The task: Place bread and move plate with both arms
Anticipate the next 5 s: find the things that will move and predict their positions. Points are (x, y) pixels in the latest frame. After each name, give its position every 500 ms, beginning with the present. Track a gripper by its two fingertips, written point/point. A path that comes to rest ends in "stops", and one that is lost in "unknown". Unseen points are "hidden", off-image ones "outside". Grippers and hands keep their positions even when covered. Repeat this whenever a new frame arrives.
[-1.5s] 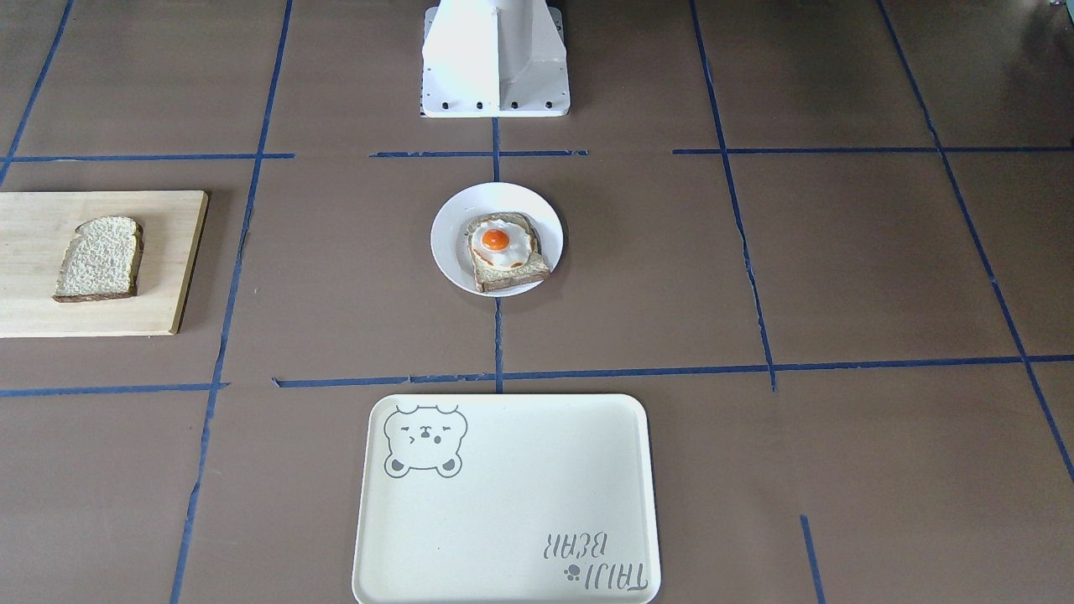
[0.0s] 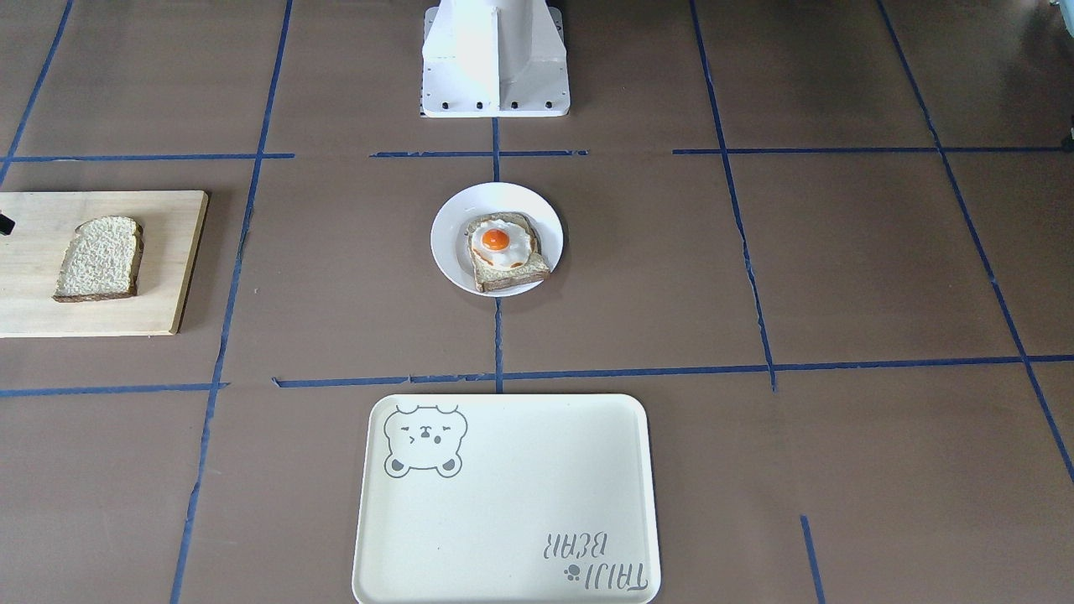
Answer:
plain bread slice: (101, 258) (101, 258) (101, 258) (101, 258) (107, 258) (115, 257) (122, 257) (151, 245) (202, 235) (320, 236) (439, 236)
robot's right gripper: (9, 228)/outside (86, 239)/(38, 245) (108, 239)/(66, 243) (106, 239)/(68, 242) (102, 240)/(76, 242) (91, 241)/(89, 241) (95, 238)/(93, 239) (110, 225)/(109, 225) (160, 214)/(159, 214) (278, 215)/(276, 216) (409, 216)/(407, 217)

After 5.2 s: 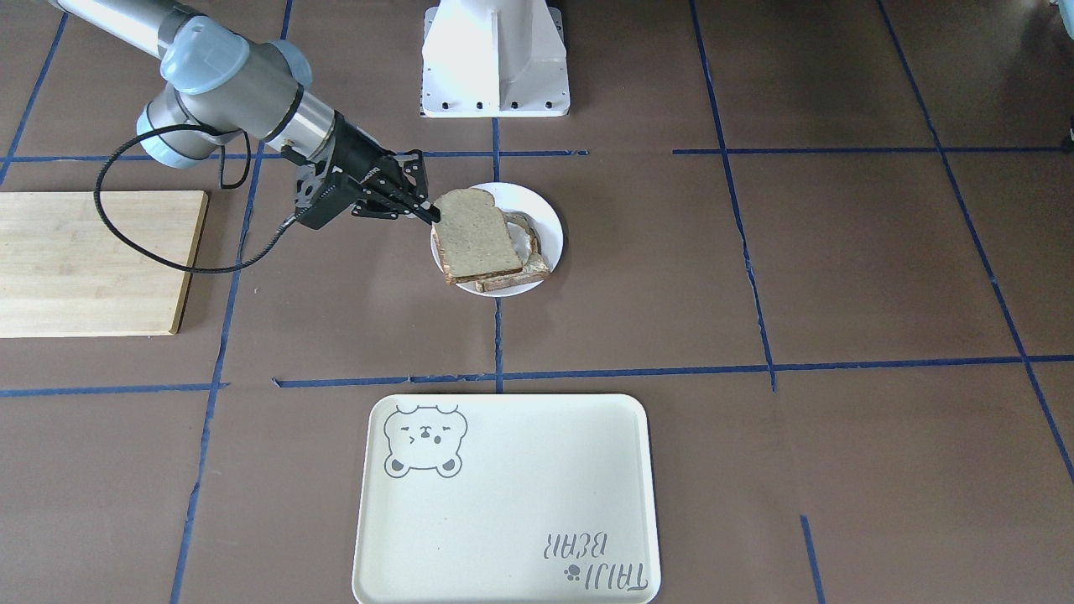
plain bread slice: (475, 237) (491, 239) (507, 242) stops
robot's left gripper: outside/(1065, 147) outside/(1065, 147) outside/(1065, 147) outside/(1065, 148) outside/(1065, 149) outside/(1049, 160) outside/(1053, 179) outside/(1043, 187) (1029, 220)/(965, 196) (802, 217)/(752, 197) (659, 199)/(618, 181)
robot's right gripper: (435, 217)/(434, 218) (481, 220)/(479, 221) (472, 224)/(471, 224) (469, 225)/(465, 227) (470, 224)/(428, 242) (357, 282)/(302, 296) (166, 302)/(99, 324) outside outside stops

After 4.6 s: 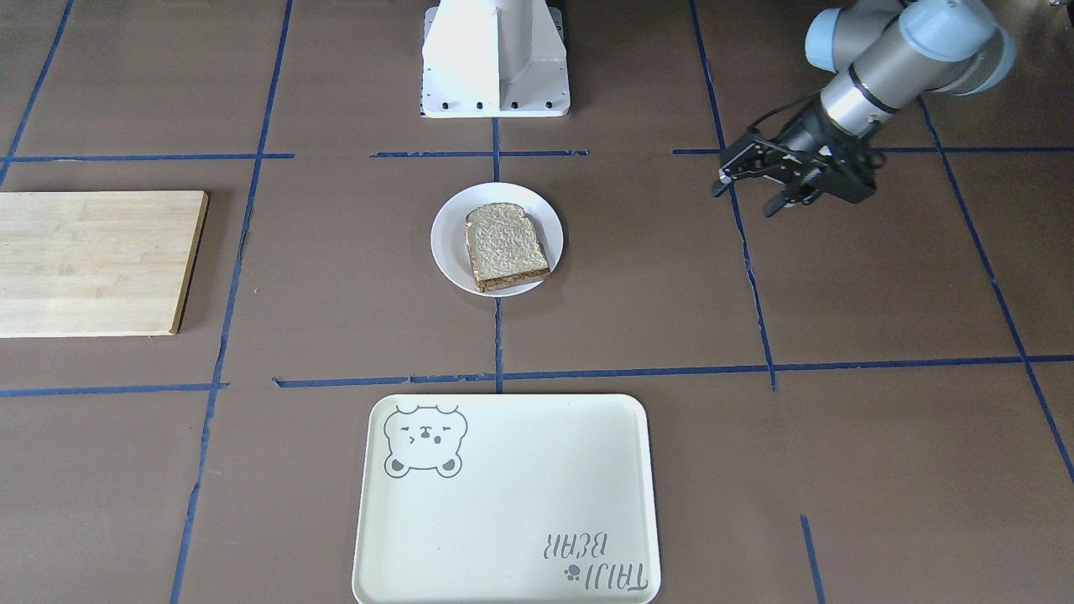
plain bread slice: (505, 243) (505, 243) (505, 243) (505, 243) (505, 243) (496, 237) (486, 230) (488, 267) (499, 336) (510, 405) (509, 446)
white round plate: (497, 240) (497, 240) (497, 240) (497, 240) (497, 240) (492, 234) (486, 228) (489, 264) (497, 330) (506, 397) (508, 436)
bread slice with fried egg: (505, 252) (505, 252) (505, 252) (505, 252) (505, 252) (500, 246) (493, 239) (497, 278) (509, 347) (521, 416) (523, 455)
robot's left gripper: (768, 213)/(720, 194) (640, 200)/(600, 182) (592, 212)/(560, 194) (569, 227)/(543, 214) (560, 227)/(538, 217) (543, 227)/(532, 222) (532, 216)/(530, 215) (525, 198)/(524, 197) (532, 220)/(531, 219) (543, 325)/(542, 325) (554, 421)/(553, 422)

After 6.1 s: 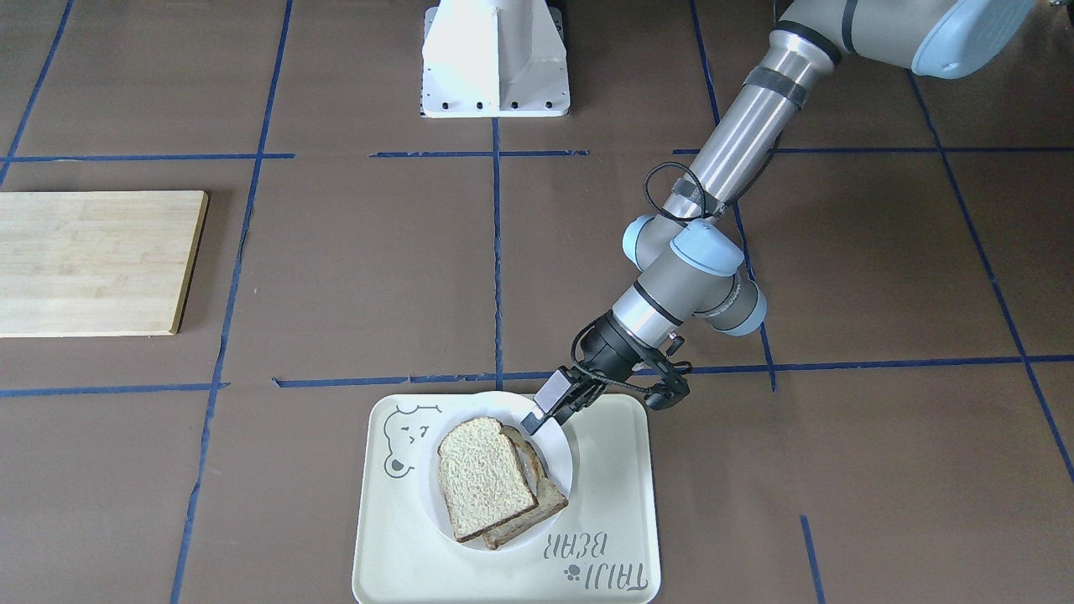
robot's left gripper: (547, 426)/(528, 429) (573, 423)/(536, 429) (628, 391)/(585, 398) (756, 355)/(705, 352) (920, 290)/(852, 278) outside/(1001, 201) outside/(1059, 150) outside outside outside outside

